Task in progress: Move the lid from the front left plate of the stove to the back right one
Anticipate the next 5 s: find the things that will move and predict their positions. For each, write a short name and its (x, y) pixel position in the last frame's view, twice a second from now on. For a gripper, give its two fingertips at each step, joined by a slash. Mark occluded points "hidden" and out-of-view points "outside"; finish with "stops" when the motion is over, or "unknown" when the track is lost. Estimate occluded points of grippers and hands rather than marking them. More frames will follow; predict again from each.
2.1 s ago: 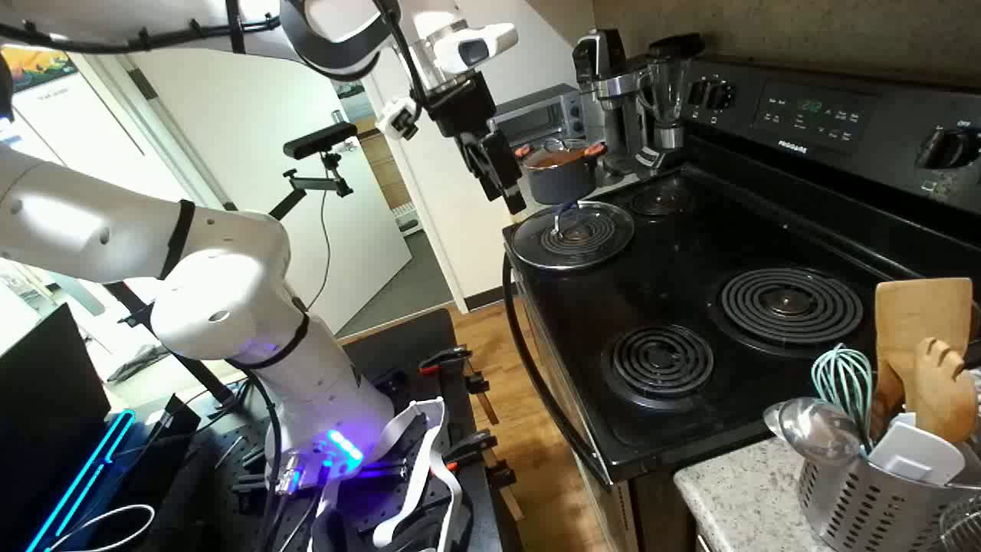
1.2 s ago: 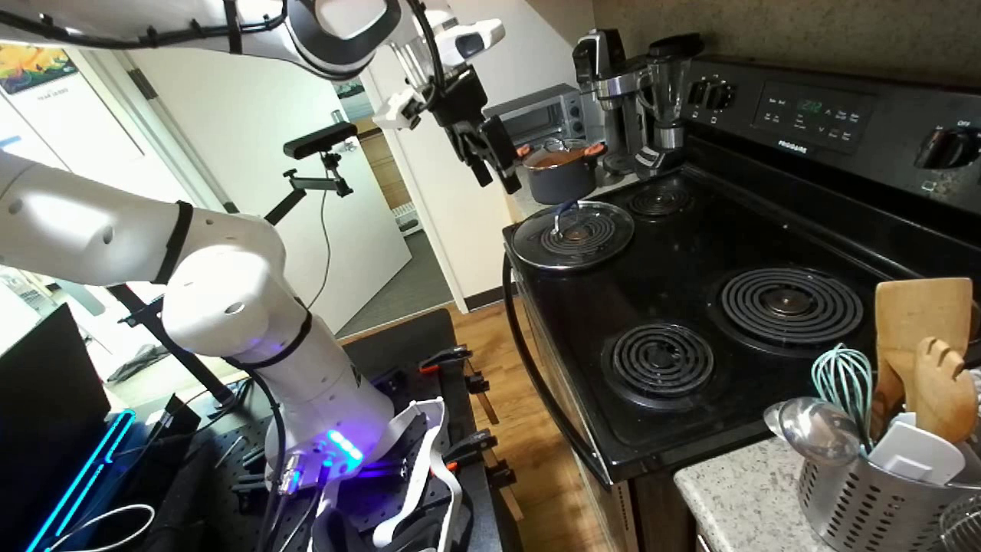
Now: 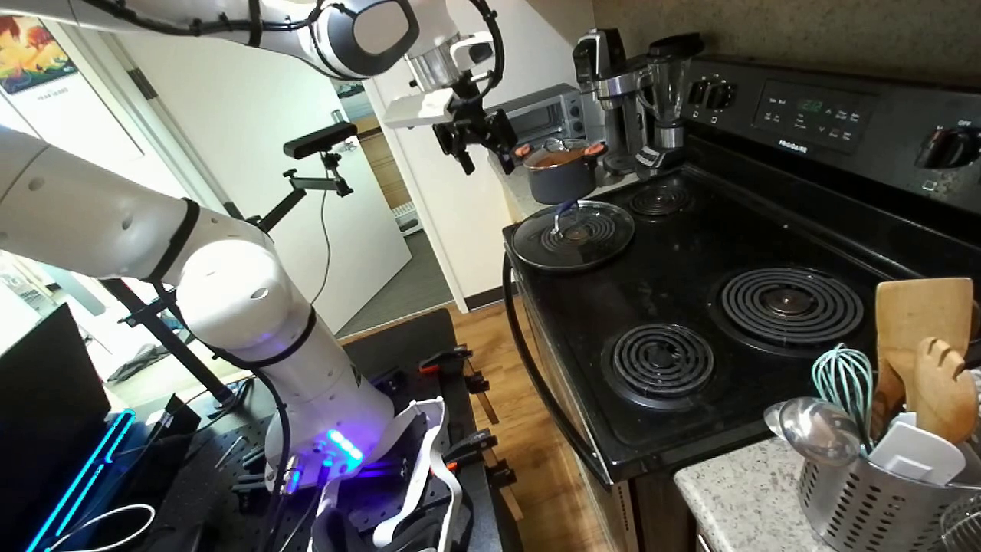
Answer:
gripper: (510, 171)/(473, 172) (528, 158)/(491, 162) (553, 161)/(517, 164) (567, 172)/(530, 176) (568, 176)/(532, 180) (567, 186)/(532, 188) (572, 192)/(539, 192) (574, 206)/(543, 204) (577, 206)/(546, 205) (582, 199)/(551, 199) (583, 203)/(554, 201)

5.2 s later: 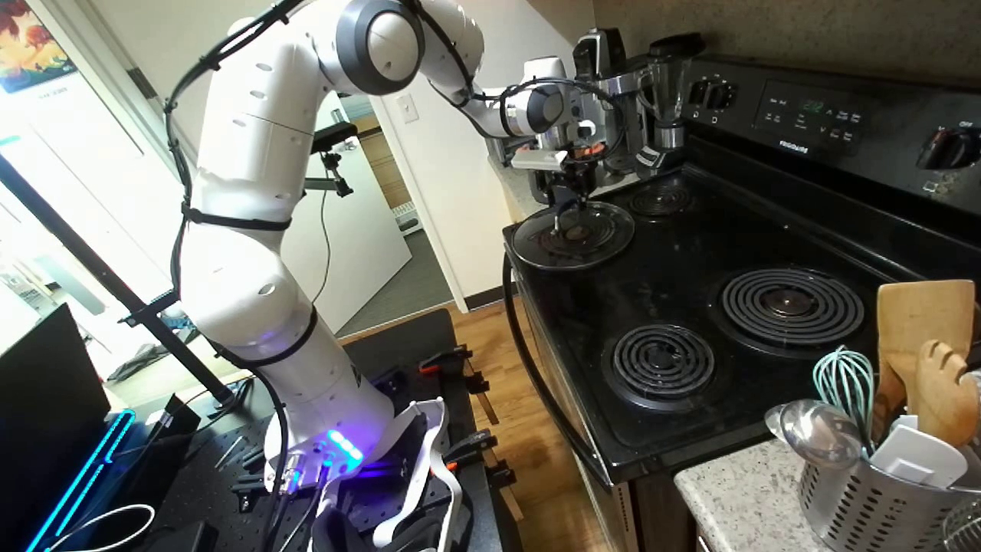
glass lid with metal handle: (573, 235) (573, 235) (572, 235) (572, 235) (569, 232) (569, 223) (573, 218) (579, 213) (586, 207) (598, 197) (618, 184)
gripper: (583, 209)/(554, 205) (579, 216)/(558, 211) (575, 214)/(569, 213) (574, 215)/(571, 214) (569, 212)/(567, 212) (565, 204)/(563, 204) (571, 202)/(568, 202) (578, 196)/(576, 196) (583, 187)/(580, 187) (593, 176)/(590, 175) (618, 161)/(616, 159)

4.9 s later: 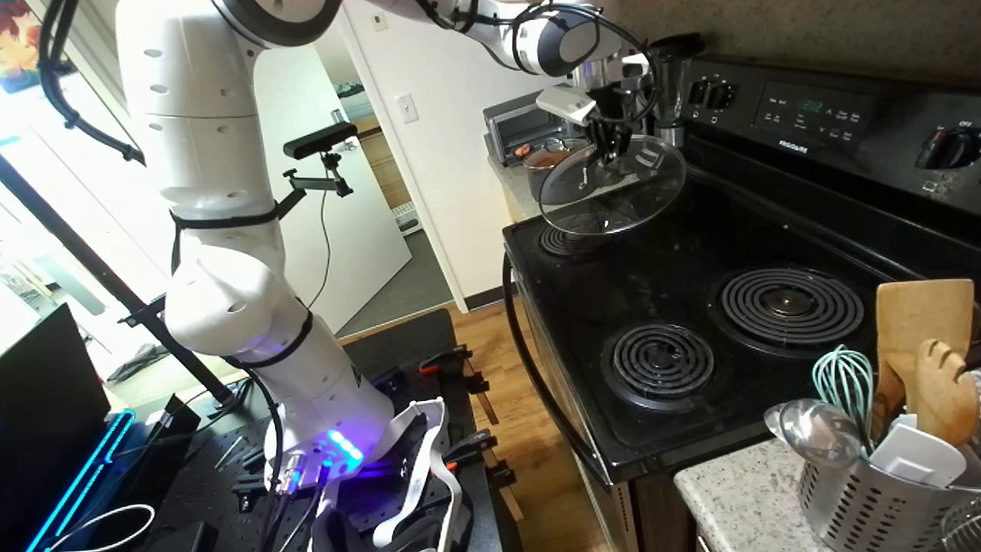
glass lid with metal handle: (613, 184) (633, 185) (637, 187) (643, 195) (648, 205) (665, 209) (699, 211) (736, 218) (763, 233) (777, 255) (782, 277)
gripper: (611, 163)/(608, 162) (632, 163)/(629, 161) (635, 164)/(633, 163) (635, 165)/(633, 163) (638, 189)/(635, 187) (663, 187)/(660, 185) (692, 188)/(690, 185) (734, 194)/(733, 191) (758, 209)/(756, 206) (771, 231)/(770, 228) (776, 253)/(775, 250)

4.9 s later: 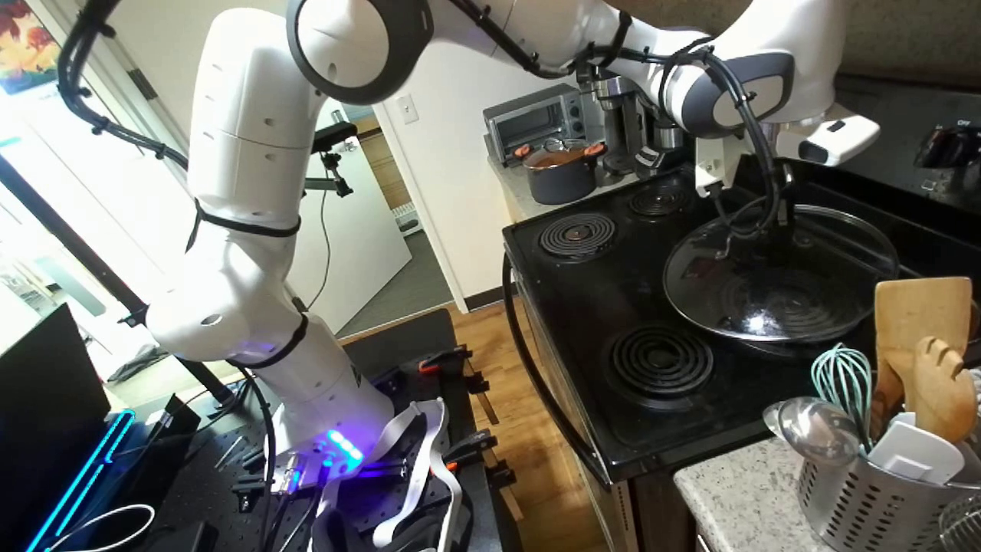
glass lid with metal handle: (782, 271) (781, 291) (770, 304) (767, 310) (771, 307) (775, 304) (779, 304) (784, 308) stops
gripper: (775, 247)/(774, 244) (773, 268)/(773, 265) (767, 282)/(766, 279) (763, 289)/(762, 285) (763, 287)/(762, 283) (766, 278)/(766, 275) (775, 282)/(775, 278) (788, 286)/(787, 282) (793, 286)/(793, 283) (803, 283)/(800, 263) (813, 251)/(806, 212)

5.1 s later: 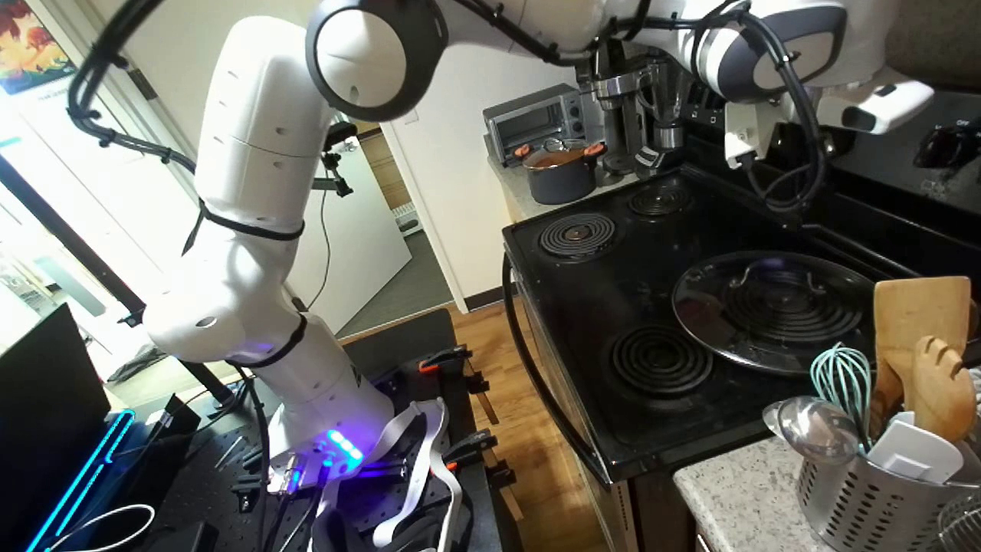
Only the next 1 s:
gripper: (809, 236)/(801, 198) (751, 212)/(738, 179) (701, 219)/(687, 189)

